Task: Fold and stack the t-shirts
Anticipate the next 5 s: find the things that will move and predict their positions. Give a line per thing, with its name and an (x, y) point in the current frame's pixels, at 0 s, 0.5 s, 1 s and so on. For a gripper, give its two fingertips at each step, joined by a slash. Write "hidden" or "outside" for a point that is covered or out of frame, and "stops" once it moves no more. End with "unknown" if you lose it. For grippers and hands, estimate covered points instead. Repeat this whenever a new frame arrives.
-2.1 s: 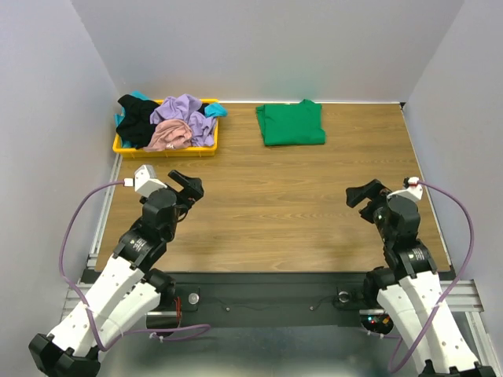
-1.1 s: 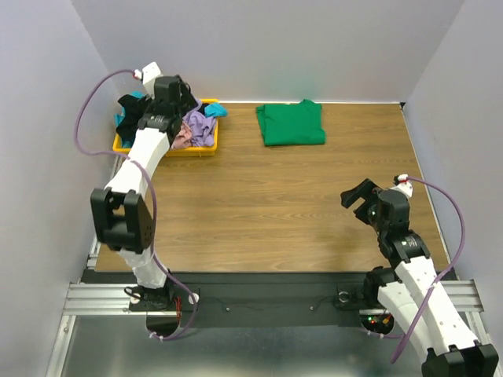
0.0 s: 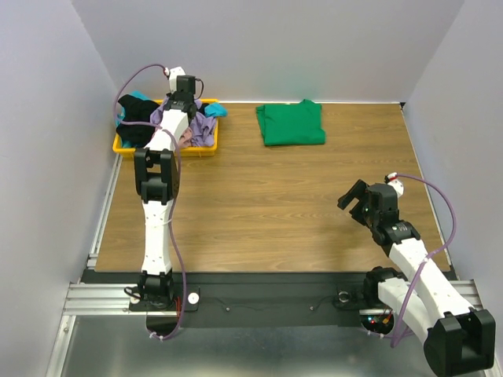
lavender t-shirt: (187, 119) (189, 96) (191, 82) (256, 90) (273, 186) (258, 212) (261, 211) (283, 203) (322, 194) stops
robot's left gripper: (184, 110)/(184, 110) (169, 44)/(169, 44) (176, 5)/(176, 5) (226, 5)/(226, 5) (259, 94)/(260, 94) (225, 140)/(251, 132) (197, 182)/(221, 169) (191, 192)/(214, 177) (195, 196)/(217, 182) (203, 202)/(226, 189) (213, 203)/(235, 193)
robot's right gripper: (340, 198)/(361, 213) (339, 198)/(360, 212) (339, 198)/(359, 212) (339, 196)/(359, 210) (356, 184)/(377, 200) (319, 206)/(341, 215) (256, 256)/(280, 249) (303, 204)/(325, 215) (346, 172)/(369, 182) (303, 221)/(330, 224) (316, 252)/(343, 260)

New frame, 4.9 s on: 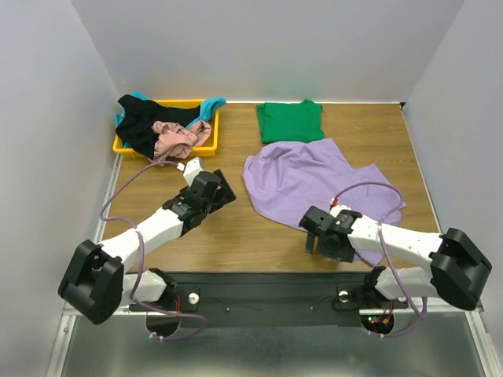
lavender t-shirt: (322, 194) (322, 194) (323, 193) (308, 189) (293, 169) (283, 153) (281, 170) (297, 187) (300, 190) (301, 189) (306, 187)
robot's left gripper: (210, 202)/(232, 191) (236, 198)/(254, 191) (253, 193)/(253, 193) (240, 172)/(240, 172) (222, 123)/(222, 123) (188, 95)/(188, 95) (216, 81)/(216, 81) (236, 142)/(260, 136) (202, 181)/(226, 170) (195, 207)/(217, 193) (193, 209)/(215, 195)
robot's right gripper: (313, 252)/(341, 259) (319, 248)/(345, 257) (326, 246)/(326, 246) (342, 199)/(342, 199) (366, 128)/(366, 128) (393, 81)/(393, 81) (361, 56)/(361, 56) (335, 106)/(361, 107) (325, 173)/(350, 181) (321, 215)/(344, 226) (343, 193)/(365, 206)

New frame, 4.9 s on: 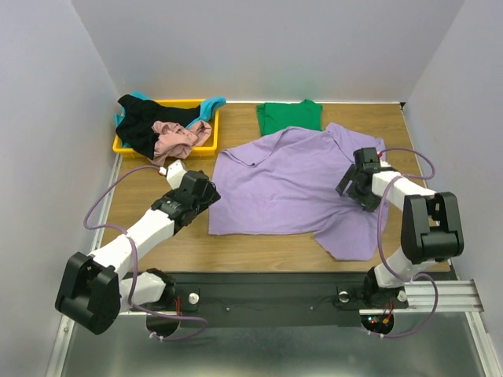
lavender t-shirt: (306, 187) (308, 188) (308, 188) (307, 188) (306, 190) (306, 191) (306, 191) (306, 189) (298, 167) (291, 147) (265, 169)
robot's left gripper: (192, 208)/(214, 193) (207, 235)/(228, 223) (224, 236)/(230, 233) (218, 230)/(218, 230) (202, 217)/(202, 217) (197, 213)/(197, 213) (198, 212)/(198, 212) (197, 211)/(197, 211) (192, 164)/(192, 164) (153, 98)/(153, 98) (109, 79)/(109, 79)
robot's right gripper: (341, 194)/(363, 208) (346, 193)/(368, 207) (358, 186)/(380, 204) (357, 196)/(380, 211) (308, 233)/(335, 238) (324, 262)/(351, 274) (318, 265)/(340, 272) (329, 255)/(329, 255) (346, 178)/(346, 178) (425, 95)/(425, 95) (402, 70)/(402, 70)

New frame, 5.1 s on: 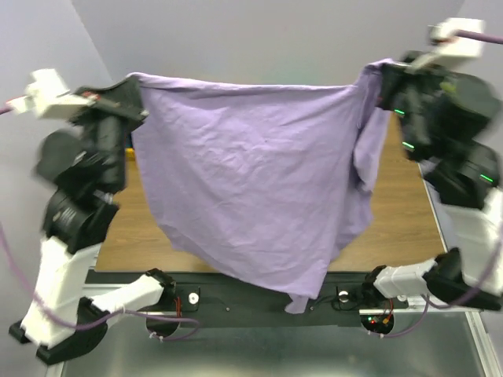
lavender t-shirt: (258, 174) (274, 195) (275, 176) (270, 135) (267, 175) (280, 142) (285, 114) (276, 161) (276, 168) stops
robot's left gripper: (136, 79)/(136, 79) (205, 130)/(205, 130) (191, 117)/(191, 117) (113, 99)/(113, 99) (133, 95)/(133, 95) (184, 51)/(184, 51) (159, 54)/(159, 54) (196, 181)/(196, 181) (196, 200)/(196, 200) (195, 188)/(195, 188) (197, 186)/(197, 186)
robot's right gripper: (381, 62)/(381, 62) (339, 114)/(339, 114) (347, 110)/(347, 110) (441, 81)/(441, 81) (397, 80)/(397, 80) (370, 50)/(370, 50) (437, 36)/(437, 36) (323, 199)/(323, 199) (320, 228)/(320, 228) (319, 173)/(319, 173) (309, 172)/(330, 169)

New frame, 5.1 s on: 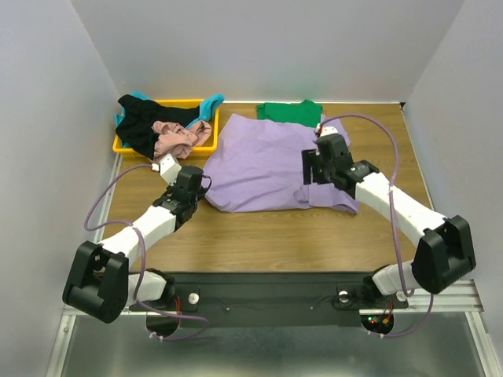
lavender t-shirt: (277, 166) (277, 166) (277, 166) (277, 166) (277, 165) (292, 168) (317, 176) (280, 195) (283, 210) stops
robot's left gripper: (197, 186)/(197, 186) (197, 185)/(197, 185) (196, 186)/(196, 186) (187, 192)/(187, 192) (184, 185)/(184, 185) (165, 163)/(165, 163) (85, 120)/(85, 120) (140, 74)/(140, 74) (202, 140)/(202, 140) (206, 135)/(206, 135) (200, 149)/(200, 149)
robot's right gripper: (306, 176)/(326, 173) (308, 206)/(319, 205) (317, 198)/(317, 198) (325, 214)/(325, 214) (353, 184)/(353, 184) (418, 154)/(418, 154) outside (434, 25)/(434, 25) (358, 117)/(358, 117) (353, 123)/(353, 123) (363, 153)/(363, 153)

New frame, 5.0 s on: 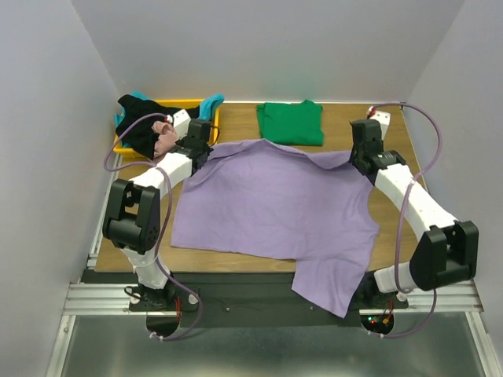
robot's left gripper: (199, 150)/(199, 150) (193, 145)/(193, 145) (192, 146)/(192, 146) (192, 158)/(192, 158) (192, 168)/(192, 168) (184, 173)/(205, 159) (244, 171)/(270, 168) (298, 191)/(321, 196) (317, 203)/(339, 210) (319, 202)/(335, 205) (325, 201)/(325, 201)
robot's right gripper: (363, 156)/(363, 156) (371, 178)/(371, 178) (363, 191)/(363, 191) (360, 195)/(360, 195) (360, 196)/(360, 196) (360, 195)/(360, 195) (352, 180)/(352, 180) (347, 175)/(347, 175) (344, 178)/(344, 178) (343, 182)/(343, 182) (343, 183)/(343, 183)

